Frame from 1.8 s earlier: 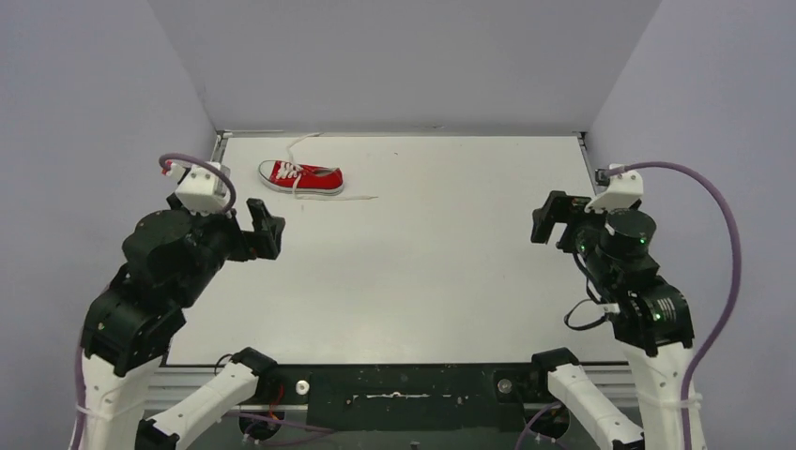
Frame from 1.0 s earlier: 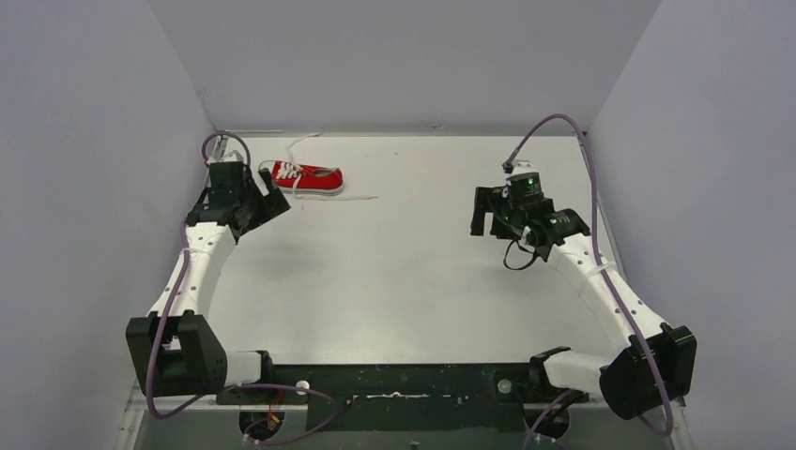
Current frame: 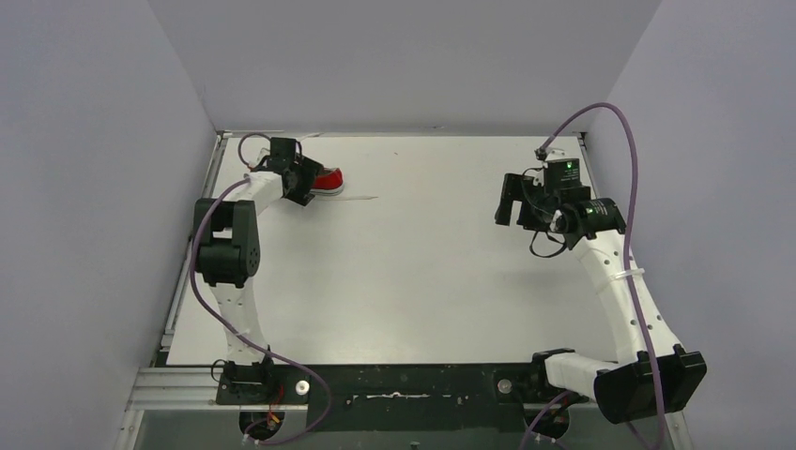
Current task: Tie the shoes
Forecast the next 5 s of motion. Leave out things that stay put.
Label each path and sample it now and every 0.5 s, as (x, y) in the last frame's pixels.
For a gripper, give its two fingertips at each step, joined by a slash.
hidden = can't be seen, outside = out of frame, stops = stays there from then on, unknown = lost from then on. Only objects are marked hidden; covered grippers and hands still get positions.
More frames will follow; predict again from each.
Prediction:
red sneaker with white laces: (302, 178) (302, 178) (308, 179) (343, 214) (379, 249) (406, 276) stops
robot's left gripper: (313, 195)/(322, 174) (312, 195)/(321, 176) (320, 196)/(323, 192) (377, 260)/(382, 258) (386, 296)/(401, 295) (376, 288)/(396, 287) (380, 271)/(405, 271) (394, 279)/(402, 277) (397, 278)/(401, 277) (392, 286)/(398, 284) (391, 294)/(394, 293)
robot's right gripper: (497, 215)/(538, 221) (500, 209)/(542, 214) (502, 207)/(544, 212) (482, 213)/(522, 213) (446, 257)/(479, 259) (414, 274)/(446, 275) (426, 245)/(453, 258) (419, 237)/(435, 251) (423, 243)/(427, 248) (425, 237)/(427, 238) (428, 236)/(429, 237)

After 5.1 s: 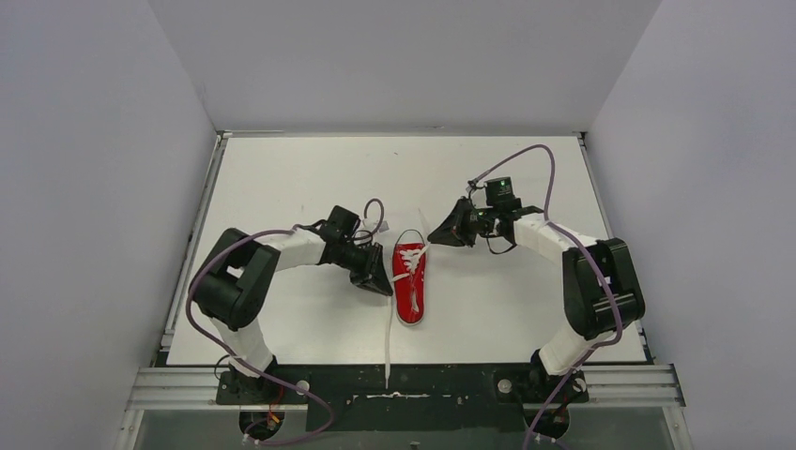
robot's left gripper: (391, 293)/(392, 292) (400, 274)/(401, 274) (404, 267)/(405, 267) (410, 257)/(411, 258) (410, 258)/(413, 260) (410, 260)/(414, 262) (414, 256)/(416, 257) stops
robot's right gripper: (429, 238)/(430, 239) (425, 246)/(426, 247) (417, 239)/(419, 240) (413, 240)/(414, 242) (412, 239)/(413, 240) (409, 240)/(410, 241) (408, 241)/(409, 242) (417, 239)/(418, 241) (415, 236)/(416, 237) (410, 237)/(411, 239) (419, 221)/(433, 235)

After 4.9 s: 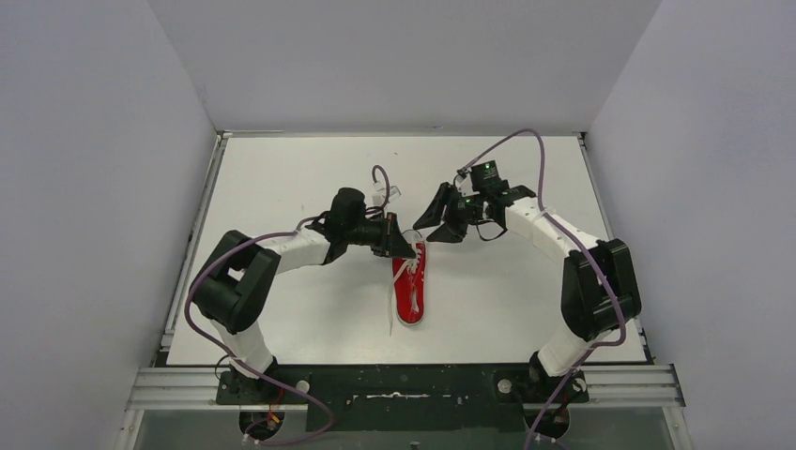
robot's left gripper: (415, 254)/(416, 254) (416, 254)/(416, 254) (412, 252)/(413, 252) (407, 254)/(407, 254) (405, 254)/(406, 254) (402, 259)/(402, 258) stops
robot's right gripper: (415, 227)/(427, 238) (426, 226)/(439, 239) (425, 218)/(426, 219) (366, 213)/(379, 220) (412, 245)/(434, 243) (373, 322)/(390, 309) (376, 326)/(388, 319) (397, 304)/(399, 302) (457, 228)/(459, 228) (436, 225)/(450, 220) (409, 262)/(422, 245)

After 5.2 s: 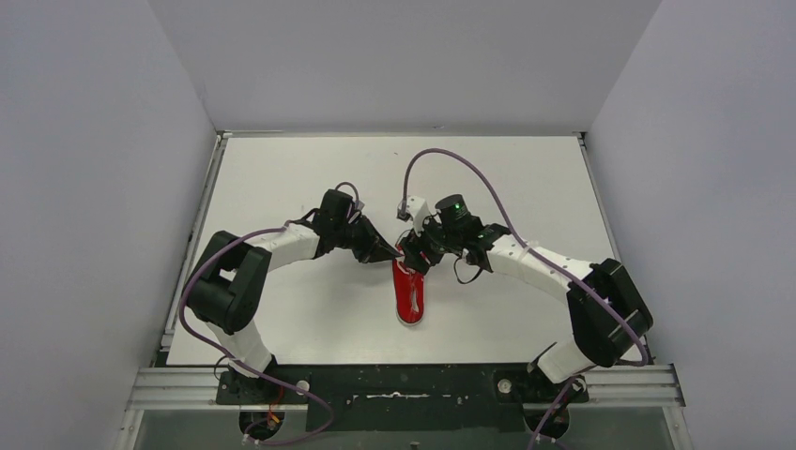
robot's right gripper: (405, 262)/(416, 244) (405, 268)/(413, 253) (403, 261)/(409, 250) (401, 264)/(412, 249) (413, 248)/(426, 240) (405, 255)/(415, 248) (402, 258)/(413, 246) (397, 257)/(406, 245) (394, 262)/(402, 252) (396, 259)/(399, 256) (397, 258)/(399, 258)

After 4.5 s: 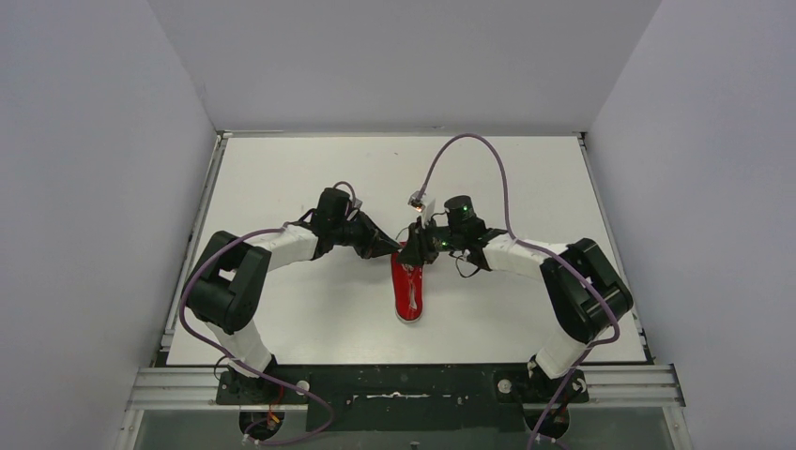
robot's left gripper: (402, 248)/(402, 247) (402, 249)/(402, 248) (376, 263)/(388, 260) (397, 273)/(409, 275) (400, 261)/(411, 261) (391, 261)/(403, 262) (401, 255)/(407, 260) (406, 248)/(412, 253) (409, 246)/(412, 249) (409, 254)/(410, 255) (410, 255)/(411, 254)
robot's right gripper: (396, 259)/(399, 256) (397, 258)/(399, 257) (400, 257)/(401, 258) (403, 255)/(404, 255) (406, 250)/(408, 252) (404, 246)/(404, 247) (404, 245)/(405, 246) (404, 244)/(405, 245) (404, 243)/(405, 244) (404, 239)/(408, 242) (430, 261)/(442, 255)

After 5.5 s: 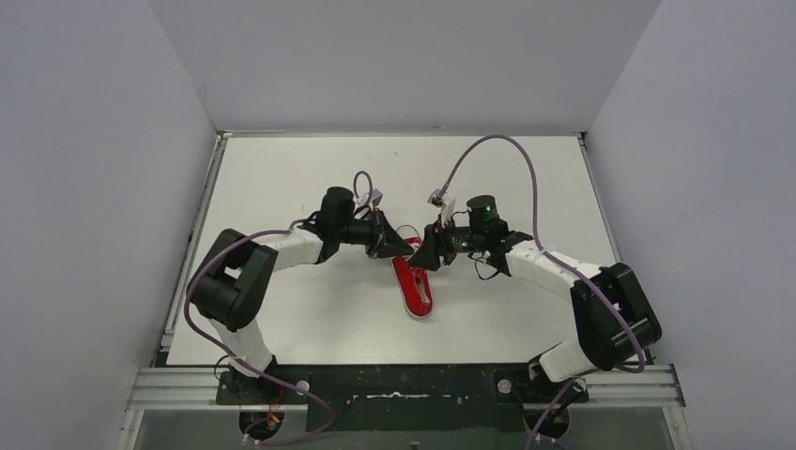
robot's left gripper: (414, 251)/(414, 250) (413, 251)/(414, 250) (412, 252)/(413, 251) (381, 270)/(399, 267) (376, 259)/(390, 275) (391, 259)/(392, 261) (365, 268)/(366, 269) (334, 283)/(335, 282) (328, 289)/(335, 287) (385, 273)/(399, 277) (397, 283)/(408, 286)
robot's right gripper: (409, 262)/(417, 253) (406, 263)/(411, 257) (412, 265)/(413, 264) (431, 277)/(433, 277) (430, 272)/(432, 272) (430, 272)/(432, 272) (460, 274)/(463, 274) (491, 266)/(493, 267) (490, 276)/(492, 276) (480, 275)/(482, 275) (480, 272)/(482, 272)

